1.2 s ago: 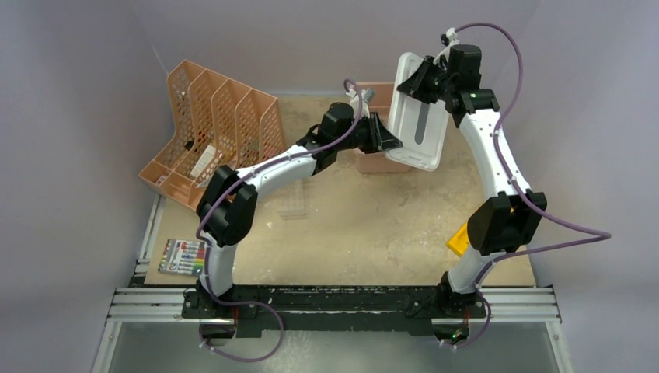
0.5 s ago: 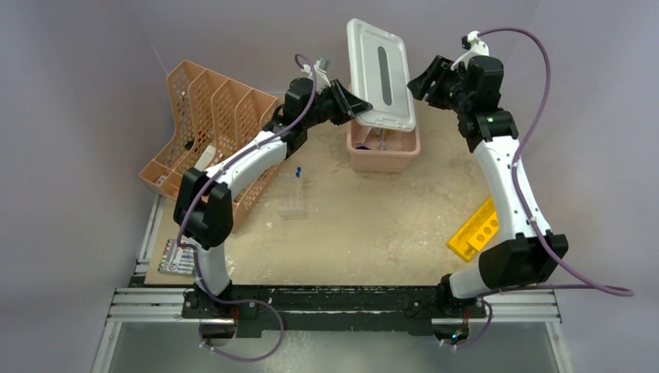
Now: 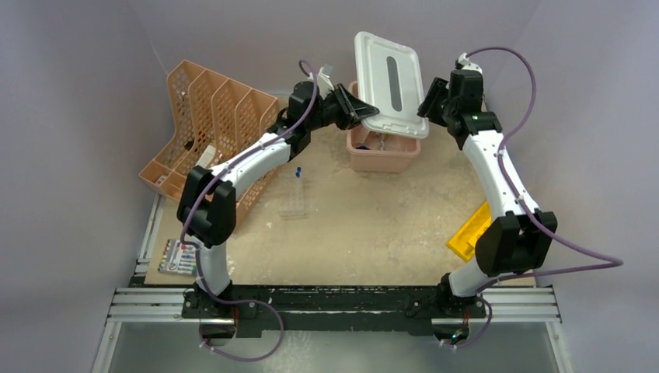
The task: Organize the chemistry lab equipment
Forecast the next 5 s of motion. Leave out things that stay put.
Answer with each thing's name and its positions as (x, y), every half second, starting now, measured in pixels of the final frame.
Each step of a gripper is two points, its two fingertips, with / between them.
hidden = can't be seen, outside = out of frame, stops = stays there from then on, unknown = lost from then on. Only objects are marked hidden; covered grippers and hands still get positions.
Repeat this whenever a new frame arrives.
white plastic lid: (391, 84) (388, 108) (384, 117) (382, 116) (380, 115) stops
robot's left gripper: (376, 113)/(378, 110) (370, 130)/(372, 127) (347, 138)/(356, 131) (334, 141)/(347, 134) (332, 142)/(345, 135) (332, 140)/(345, 135) (329, 136)/(346, 130) (336, 96)/(353, 93) (341, 102)/(349, 102) (334, 104)/(347, 103) (309, 94)/(334, 94)
robot's right gripper: (421, 107)/(437, 113) (418, 124)/(432, 129) (414, 132)/(426, 136) (411, 129)/(417, 131) (410, 125)/(415, 126) (411, 123)/(417, 125) (411, 120)/(422, 124) (418, 119)/(430, 122) (418, 131)/(429, 135) (417, 135)/(430, 139) (420, 138)/(444, 143)

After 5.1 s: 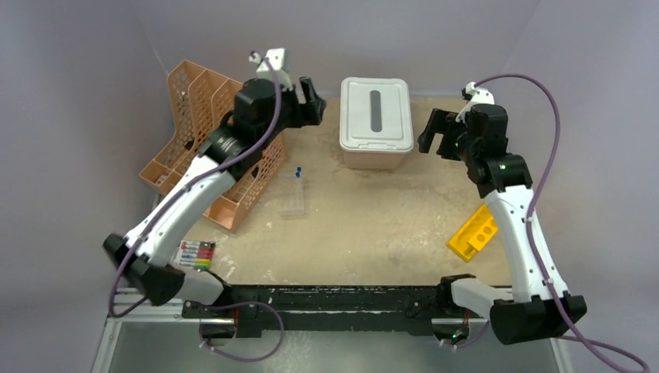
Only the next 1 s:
robot's left gripper: (297, 101)/(324, 101) (201, 142)/(235, 135) (166, 162)/(201, 150)
robot's right gripper: (420, 138)/(451, 142) (446, 128)/(484, 132) (452, 144)/(491, 146)

